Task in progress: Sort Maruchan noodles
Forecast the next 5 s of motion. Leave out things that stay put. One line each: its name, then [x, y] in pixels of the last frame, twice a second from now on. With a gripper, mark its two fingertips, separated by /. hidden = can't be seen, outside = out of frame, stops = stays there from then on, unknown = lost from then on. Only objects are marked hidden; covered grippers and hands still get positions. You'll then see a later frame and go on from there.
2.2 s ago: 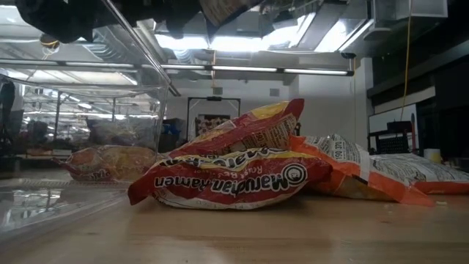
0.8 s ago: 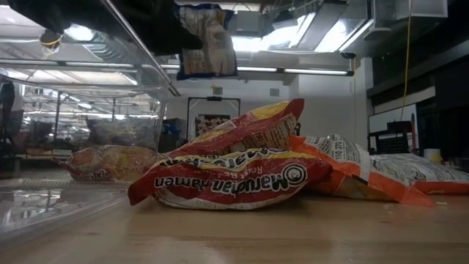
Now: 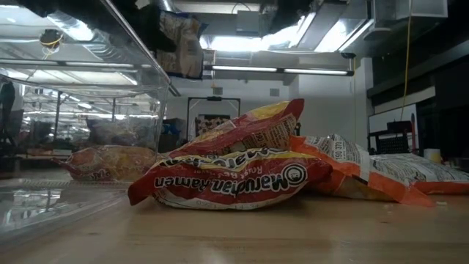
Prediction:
blue ramen packet: [180, 45] [167, 62] [156, 98] [152, 115] [148, 126] [145, 127] stops
robot's left gripper: [171, 48]/[176, 47] [159, 63]/[163, 66] [153, 91]/[156, 96] [148, 104]/[152, 110] [152, 116]/[156, 120] [156, 115]/[160, 117] [159, 88]/[165, 86] [168, 47]/[172, 41] [172, 27]/[175, 18] outside outside
robot's right gripper: [270, 35]/[274, 36] [278, 46]/[282, 49] [278, 47]/[282, 50] [279, 47]/[283, 50] [278, 45]/[281, 50] [277, 43]/[279, 48] [271, 33]/[272, 41] [259, 39]/[259, 49] [248, 39]/[247, 50] [241, 11]/[237, 26] outside/[241, 13]

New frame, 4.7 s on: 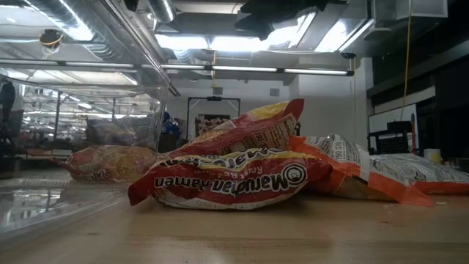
robot's left gripper: outside outside outside [185, 13]/outside [181, 22]/[179, 7] [179, 37]/[178, 22] [178, 32]/[178, 16] [177, 24]/[176, 7] [175, 25]/[176, 9] [164, 17]/[165, 1] [155, 36]/[155, 23]
robot's right gripper: [241, 11]/[237, 25] outside outside outside [311, 3]/[307, 16] [304, 31]/[301, 44] [297, 15]/[292, 29] outside outside/[330, 6] outside/[340, 9] [344, 36]/[342, 48]

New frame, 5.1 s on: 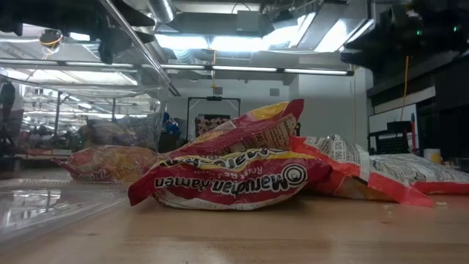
red ramen packet: [234, 135] [234, 135] [234, 135] [234, 135] [234, 135] [230, 135] [223, 135] [217, 132] [218, 106] [218, 26] [214, 2]
robot's left gripper: [155, 37]/[155, 23] [159, 46]/[160, 33] [159, 46]/[160, 32] [159, 46]/[160, 32] [159, 46]/[160, 32] [159, 47]/[161, 33] [159, 48]/[161, 35] [158, 49]/[161, 36] [159, 46]/[161, 33] [163, 41]/[161, 30] [171, 29]/[169, 23]
robot's right gripper: [343, 46]/[341, 58] [338, 53]/[332, 65] [327, 49]/[321, 59] [313, 55]/[295, 66] [289, 92]/[256, 82] [300, 122]/[245, 104] [269, 157]/[225, 136] [241, 156]/[220, 140] [224, 109]/[223, 108] [225, 11]/[225, 11] outside

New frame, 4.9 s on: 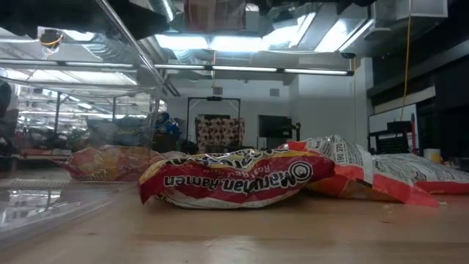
red ramen packet: [215, 2] [213, 3] [212, 5] [211, 6] [211, 6] [204, 7] [182, 1] hidden hidden hidden hidden
robot's left gripper: [169, 26]/[167, 19] [179, 12]/[176, 2] [202, 12]/[200, 4] [209, 13]/[208, 6] [209, 12]/[208, 8] [202, 12]/[204, 10] outside outside outside outside outside
robot's right gripper: outside outside outside outside outside outside outside outside outside/[278, 0] outside/[277, 5] [284, 7]/[277, 17]

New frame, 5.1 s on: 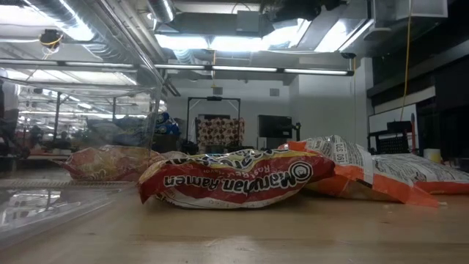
robot's left gripper: outside outside outside outside outside [30, 39]/[9, 24] [98, 42]/[94, 32] [126, 57]/[129, 48] [134, 103]/[138, 92] [131, 132]/[135, 120] [124, 157]/[128, 148]
robot's right gripper: [283, 7]/[277, 16] [283, 6]/[277, 16] [285, 5]/[277, 15] [286, 1]/[277, 13] [286, 1]/[277, 12] [271, 35]/[262, 43] [220, 92]/[207, 84] [199, 132]/[189, 114] [207, 135]/[202, 113] [211, 140]/[206, 122] [200, 129]/[193, 113]

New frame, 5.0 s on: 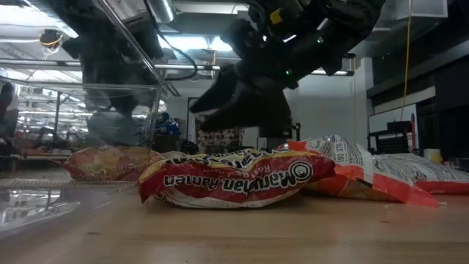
orange-red ramen packet: [112, 164] [128, 163] [136, 163] [138, 163] [140, 161] [144, 150] [155, 126] [162, 111] [159, 93] [164, 64] [172, 32]
robot's left gripper: [124, 157]/[128, 148] [125, 171]/[130, 163] [132, 170]/[139, 161] [134, 168]/[140, 158] [141, 163]/[148, 151] [146, 145]/[154, 128] [160, 116]/[169, 96] [161, 111]/[171, 92] [159, 107]/[168, 87] [170, 72]/[179, 49] [179, 40]/[185, 16]
robot's right gripper: [200, 129]/[193, 113] [194, 140]/[183, 118] [180, 160]/[168, 131] [168, 180]/[158, 148] [172, 176]/[168, 159] [175, 163]/[173, 156] [180, 122]/[180, 118] [185, 101]/[185, 98] [175, 80]/[175, 79] [178, 37]/[178, 36] outside

